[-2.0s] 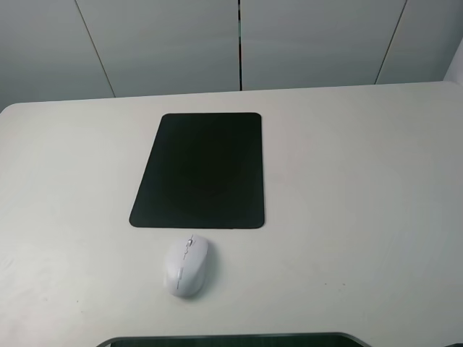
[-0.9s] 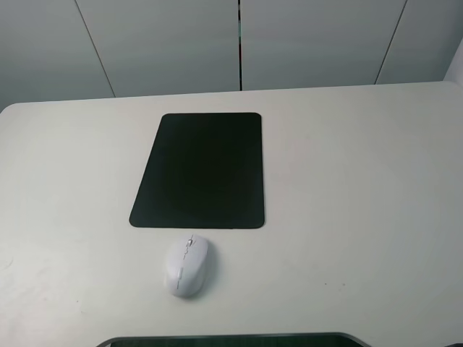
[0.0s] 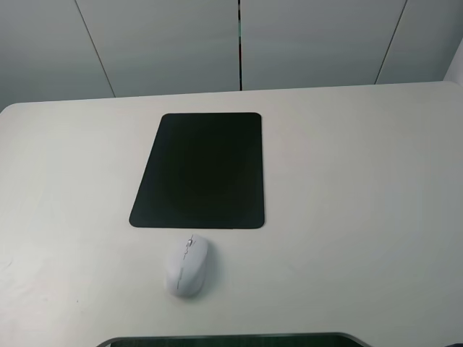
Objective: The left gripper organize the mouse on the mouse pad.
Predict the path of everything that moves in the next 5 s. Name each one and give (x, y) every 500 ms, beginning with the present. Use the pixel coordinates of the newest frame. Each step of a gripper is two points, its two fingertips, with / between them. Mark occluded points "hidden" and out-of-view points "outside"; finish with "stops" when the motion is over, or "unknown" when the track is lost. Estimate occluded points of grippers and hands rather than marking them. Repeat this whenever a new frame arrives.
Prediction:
left gripper: outside (2, 157)/(46, 158) (63, 204)/(127, 205) (110, 233)/(172, 238) (116, 233)/(177, 237) (137, 256)/(196, 263) (145, 258)/(201, 265) (153, 260)/(207, 268) (156, 262)/(210, 269) (159, 263)/(211, 270) (160, 265)/(211, 274)

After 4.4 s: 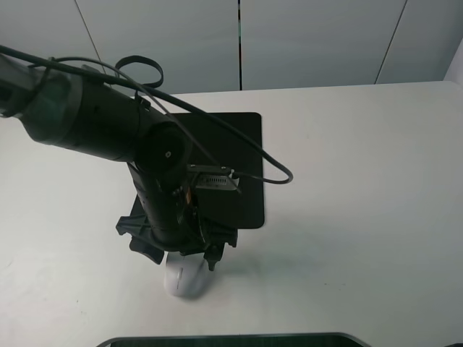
white computer mouse: (187, 266) (187, 266) (187, 266) (187, 266) (187, 266) (187, 266) (185, 264) (184, 261) (181, 246) (172, 190) (171, 149)
left gripper: (159, 262)/(211, 270) (160, 265)/(211, 273) (160, 267)/(211, 276) (161, 268)/(212, 277) (163, 268)/(213, 276) (167, 268)/(207, 275) (166, 265)/(206, 272) (164, 262)/(206, 270) (161, 247)/(203, 253) (153, 192)/(194, 194) (153, 154)/(190, 152)

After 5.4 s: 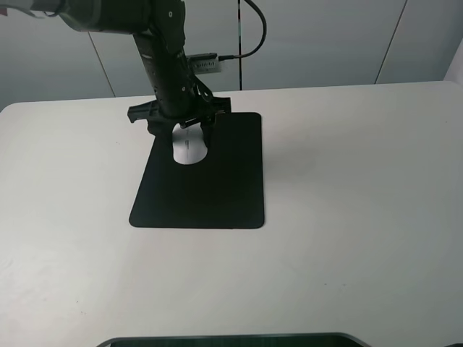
white computer mouse: (190, 142) (189, 156) (195, 160) stops
left gripper: (171, 145)/(208, 146) (172, 159)/(206, 160) (179, 163)/(213, 162) (179, 162)/(214, 161) (175, 159)/(213, 159) (169, 156)/(212, 156) (162, 148)/(208, 149) (148, 125)/(197, 126) (105, 92)/(161, 95) (47, 52)/(110, 59) (0, 105)/(34, 104)

